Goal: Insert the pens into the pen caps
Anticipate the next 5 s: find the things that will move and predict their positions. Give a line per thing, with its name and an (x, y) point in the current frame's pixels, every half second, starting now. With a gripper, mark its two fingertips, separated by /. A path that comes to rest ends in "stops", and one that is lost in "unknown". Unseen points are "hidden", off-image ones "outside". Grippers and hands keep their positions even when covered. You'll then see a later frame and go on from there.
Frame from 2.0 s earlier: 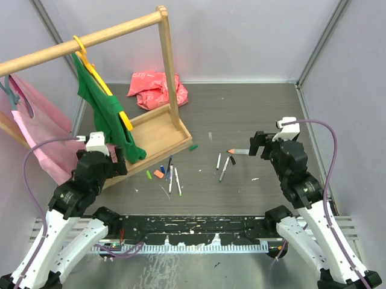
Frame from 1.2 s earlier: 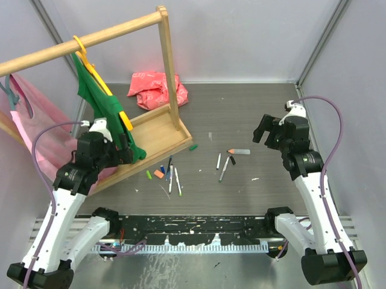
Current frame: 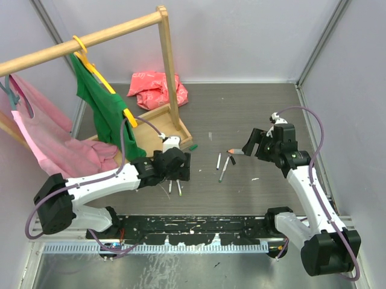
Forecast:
white pen with black tip: (171, 179) (171, 179) (171, 179) (171, 179) (171, 179) (171, 179) (172, 179) (172, 178) (173, 168) (180, 148) (187, 139)
robot's left gripper: (168, 170)/(188, 172) (164, 175)/(181, 175) (153, 173)/(165, 172) (160, 174)/(169, 173) (167, 180)/(172, 180) (170, 180)/(173, 180) (171, 180)/(174, 180) (171, 179)/(173, 180) (170, 167)/(172, 167) (179, 150)/(181, 150) (188, 142)/(189, 142)
robot's right gripper: (244, 149)/(261, 154) (242, 151)/(257, 155) (242, 152)/(256, 156) (242, 152)/(255, 156) (242, 153)/(255, 157) (242, 153)/(255, 157) (241, 153)/(255, 157) (242, 153)/(255, 157) (240, 145)/(254, 148) (201, 155)/(211, 153) (183, 155)/(191, 154)

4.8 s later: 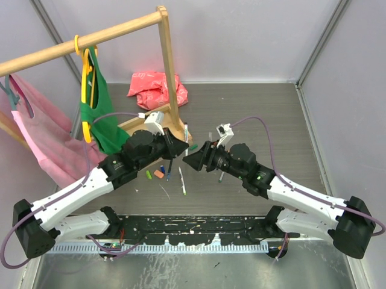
white pen with black tip: (186, 140) (190, 137) (197, 130) (206, 121) (206, 124) (200, 137) (196, 143) (195, 141) (195, 141) (195, 139) (191, 136)
robot's left gripper: (185, 144)/(187, 144) (191, 141)/(192, 141) (190, 142)/(191, 142) (167, 128)/(177, 129) (157, 128)/(169, 130) (172, 131)/(185, 135) (185, 131)/(197, 137) (190, 136)/(200, 143) (199, 141)/(203, 144) (202, 144)/(203, 145) (198, 139)/(200, 140)
robot's right gripper: (184, 157)/(193, 156) (183, 150)/(188, 149) (184, 150)/(186, 149) (195, 139)/(197, 138) (207, 126)/(209, 124) (207, 136)/(208, 134) (204, 129)/(204, 127) (206, 125)/(205, 124) (204, 125)/(203, 124) (203, 125)/(202, 123) (207, 130)/(200, 121)

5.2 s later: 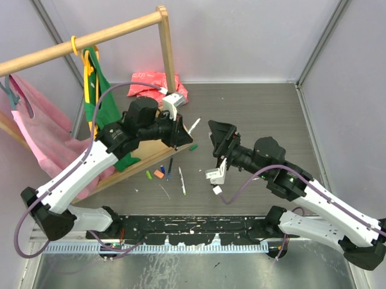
white pen with black tip: (188, 134) (169, 128) (165, 131) (160, 134) (155, 139) (152, 139) (155, 140) (156, 141) (156, 141) (157, 139) (158, 137)
robot's left gripper: (190, 138)/(192, 139) (173, 133)/(174, 134) (168, 137)/(169, 137) (162, 139)/(163, 139) (156, 145)/(157, 146) (153, 145)/(155, 146) (156, 146)/(157, 147) (156, 146)/(158, 147) (156, 146)/(158, 147) (157, 145)/(159, 145) (157, 141)/(159, 142)
robot's right gripper: (210, 135)/(208, 122) (213, 149)/(224, 135) (211, 160)/(228, 158) (224, 154)/(241, 157) (233, 156)/(250, 157) (234, 157)/(247, 155) (231, 160)/(241, 158) (230, 160)/(238, 159) (231, 161)/(236, 160) (235, 160)/(238, 160) (226, 128)/(229, 127)

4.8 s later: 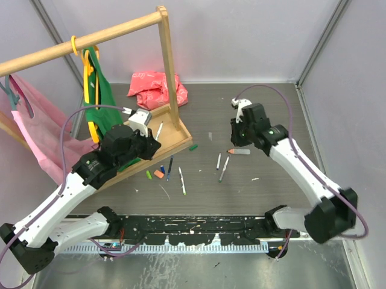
white pen with black tip: (157, 137) (158, 136) (155, 136) (147, 138) (142, 139) (139, 139) (138, 139) (137, 138) (136, 138) (137, 138) (142, 139)
black pen cap: hidden hidden (215, 131) hidden hidden hidden hidden hidden (203, 184) stops
robot's left gripper: (158, 143)/(159, 144) (159, 141)/(161, 142) (159, 141)/(160, 142) (148, 142)/(150, 143) (140, 144)/(142, 145) (140, 145)/(142, 145) (140, 145)/(141, 145) (139, 144)/(141, 145) (138, 144)/(139, 144) (139, 144)/(141, 144) (143, 145)/(145, 146)
robot's right gripper: (232, 140)/(235, 140) (219, 125)/(221, 124) (211, 144)/(212, 141) (198, 172)/(197, 169) (200, 181)/(198, 179) (205, 185)/(203, 184) (204, 186)/(201, 183) (203, 186)/(198, 181) (195, 188)/(195, 174) (190, 164)/(200, 158) (193, 167)/(206, 172)

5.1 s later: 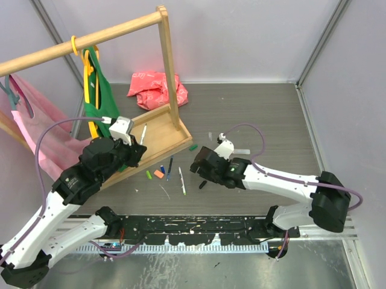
white pen with black tip: (142, 140) (141, 141) (139, 144) (138, 145) (137, 146) (137, 147) (143, 142) (152, 136) (168, 132) (180, 134) (180, 133)
black pen cap: (203, 184) (203, 184) (203, 184) (203, 184) (203, 184) (203, 184) (210, 163) (215, 136) (210, 112) (200, 103) (193, 105)
robot's left gripper: (143, 146)/(145, 146) (143, 147)/(144, 148) (142, 150)/(143, 150) (141, 151)/(143, 151) (140, 152)/(142, 152) (140, 153)/(141, 153) (146, 148)/(147, 149) (156, 142)/(157, 143) (172, 138)/(174, 138) (185, 140)/(186, 141) (185, 139)/(186, 140)
robot's right gripper: (192, 167)/(206, 173) (198, 175)/(211, 183) (199, 180)/(210, 186) (200, 180)/(208, 185) (202, 182)/(208, 185) (203, 182)/(206, 184) (208, 163)/(211, 164) (215, 132)/(218, 132) (210, 109)/(212, 108) (201, 100)/(202, 99) (194, 101)/(195, 100)

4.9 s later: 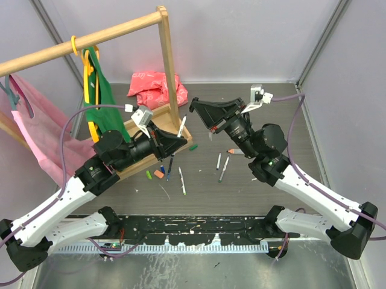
white pen with black tip: (180, 132) (181, 133) (182, 133) (182, 133) (181, 133) (181, 133) (180, 133) (179, 132) (179, 132) (182, 137) (184, 140)
black pen cap: (194, 105) (192, 105) (191, 105) (191, 106) (189, 107) (188, 110) (186, 115) (184, 115) (183, 114) (188, 119) (191, 123)
robot's right gripper: (194, 101)/(195, 100) (194, 101)/(195, 100) (191, 102)/(193, 101) (191, 103)/(192, 102) (190, 104)/(191, 103) (188, 107)/(189, 106) (186, 112)/(187, 111) (185, 115)/(186, 114) (189, 117)/(193, 113) (190, 111)/(195, 106) (184, 115)/(189, 110)

